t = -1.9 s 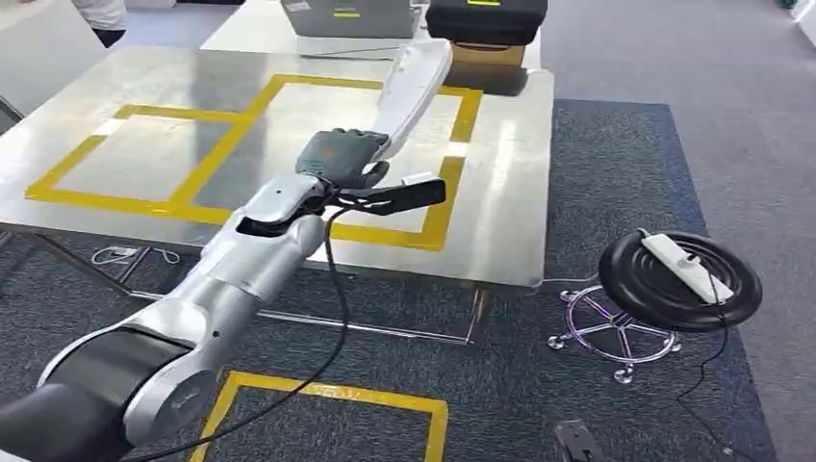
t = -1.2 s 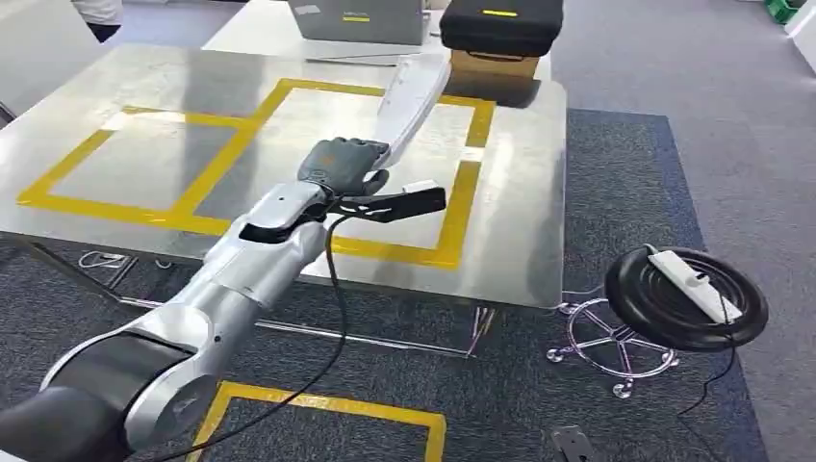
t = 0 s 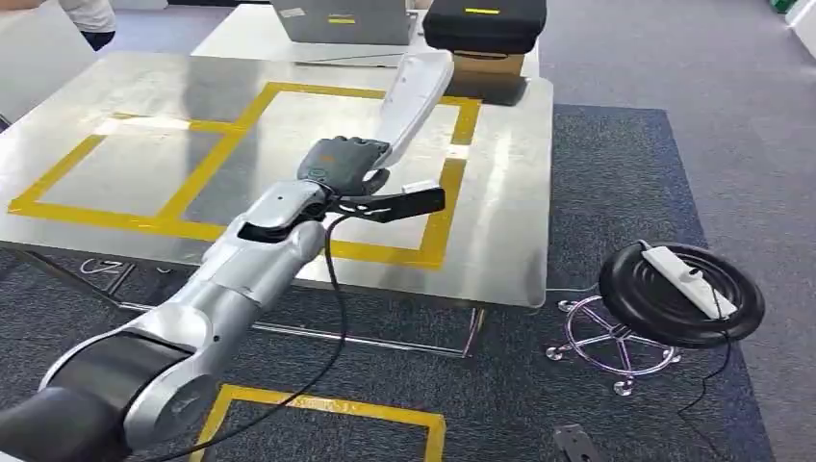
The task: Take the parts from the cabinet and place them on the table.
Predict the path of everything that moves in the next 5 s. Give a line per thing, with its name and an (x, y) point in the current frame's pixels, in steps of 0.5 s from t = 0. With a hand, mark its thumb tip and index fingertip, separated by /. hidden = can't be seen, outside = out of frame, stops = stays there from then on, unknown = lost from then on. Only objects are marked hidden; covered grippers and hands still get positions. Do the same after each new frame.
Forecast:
white curved plastic part: (411, 110) (334, 80) (263, 75) (201, 97) (139, 118) (99, 129) (79, 132) (101, 138) (173, 174) (195, 176) (189, 174)
left robot hand: (388, 172)/(389, 145) (318, 140)/(321, 115) (256, 133)/(256, 106) (202, 148)/(200, 122) (147, 162)/(144, 139) (111, 172)/(107, 148) (95, 177)/(89, 151) (103, 177)/(96, 148) (105, 189)/(97, 145) (106, 197)/(97, 153) (105, 198)/(96, 154)

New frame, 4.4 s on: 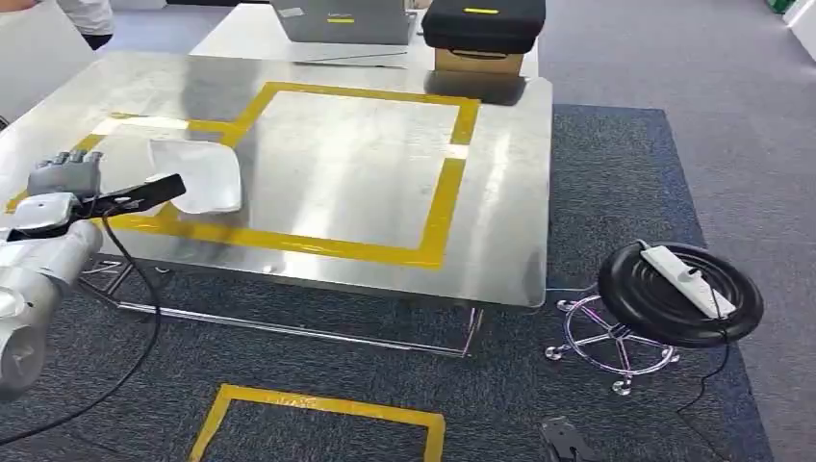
white curved plastic part: (196, 176) (190, 174) (184, 173) (177, 171) (176, 177) (184, 178) (188, 169) (187, 157) (192, 146) (209, 134) (222, 124)
left robot hand: (106, 197)/(97, 153) (105, 197)/(96, 154) (104, 198)/(95, 154) (103, 199)/(94, 154) (107, 198)/(98, 154) (110, 196)/(101, 153) (111, 195)/(101, 152) (111, 194)/(100, 152) (116, 193)/(106, 151) (122, 193)/(112, 152) (133, 213)/(120, 171)

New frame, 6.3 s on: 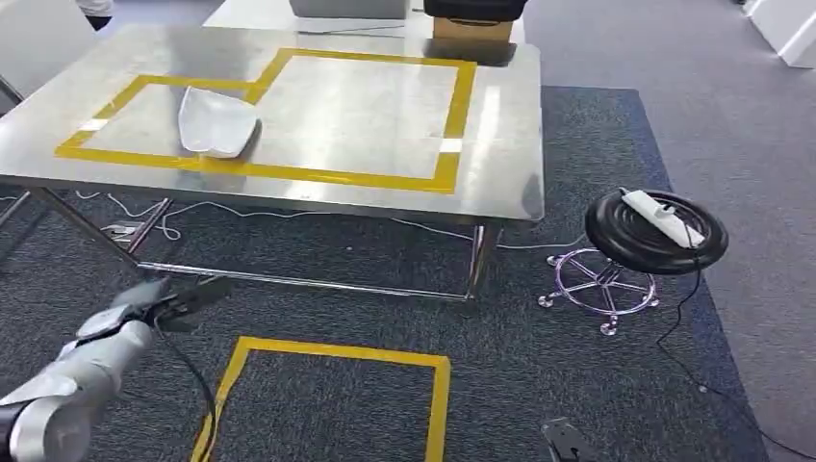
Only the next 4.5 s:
white curved plastic part: (216, 124) (217, 124) (220, 124) (227, 122) (238, 117) (250, 113) (269, 109) (293, 105) (328, 100) (347, 99)
left robot hand: (191, 325)/(173, 282) (269, 427)/(235, 388) (274, 450)/(238, 420) outside outside (272, 447)/(235, 430) outside outside outside outside

